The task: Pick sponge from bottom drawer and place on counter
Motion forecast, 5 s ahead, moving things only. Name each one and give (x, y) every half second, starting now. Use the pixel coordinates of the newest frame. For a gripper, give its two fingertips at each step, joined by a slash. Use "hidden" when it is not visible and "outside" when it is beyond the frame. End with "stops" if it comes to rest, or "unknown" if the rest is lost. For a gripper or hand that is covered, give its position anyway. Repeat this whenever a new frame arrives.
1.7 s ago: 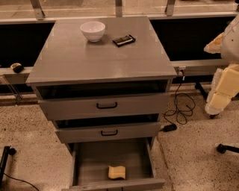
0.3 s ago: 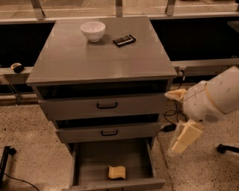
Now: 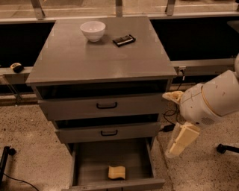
robot gripper: (163, 96)/(169, 156) (144, 97)/(146, 156) (131, 98)/(131, 155) (120, 98)/(120, 154) (118, 109)/(116, 157) (118, 121)/(117, 163) (118, 127)/(117, 166) (117, 133)/(117, 171) (116, 140)/(116, 177) (115, 143)/(115, 179) (115, 146)/(116, 181)

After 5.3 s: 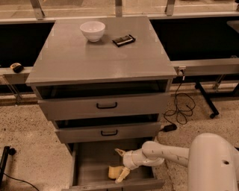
yellow sponge: (117, 172) (117, 172) (117, 172) (117, 172) (117, 172) (117, 172) (116, 172) (115, 170) (115, 165) (116, 162) (116, 162)
robot gripper: (115, 150)/(117, 182) (115, 158)/(115, 173) (115, 162)/(116, 173) (116, 164)/(117, 176) (115, 163)/(117, 180) (116, 160)/(118, 181) (115, 165)/(116, 178) (114, 163)/(115, 176) (114, 158)/(115, 171) (115, 154)/(116, 168) (115, 154)/(116, 168)

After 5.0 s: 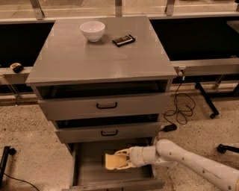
yellow sponge: (116, 162) (121, 156) (132, 143) (141, 132) (137, 122) (133, 104) (129, 81) (128, 70) (129, 66) (129, 64) (130, 63)
robot gripper: (115, 154)/(116, 168) (119, 148)/(122, 164) (131, 134)/(133, 150) (139, 123)/(142, 139) (136, 112)/(138, 129) (130, 94)/(133, 109) (126, 72)/(129, 84) (128, 65)/(130, 71) (130, 61)/(131, 66) (131, 61)/(131, 65) (131, 60)/(131, 65)

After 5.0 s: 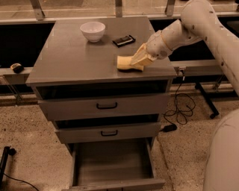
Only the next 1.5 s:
yellow sponge: (130, 63) (130, 63) (129, 61) (128, 59)
robot gripper: (131, 60)/(131, 65) (131, 59)/(131, 65) (132, 52)/(135, 73) (133, 46)/(139, 80)

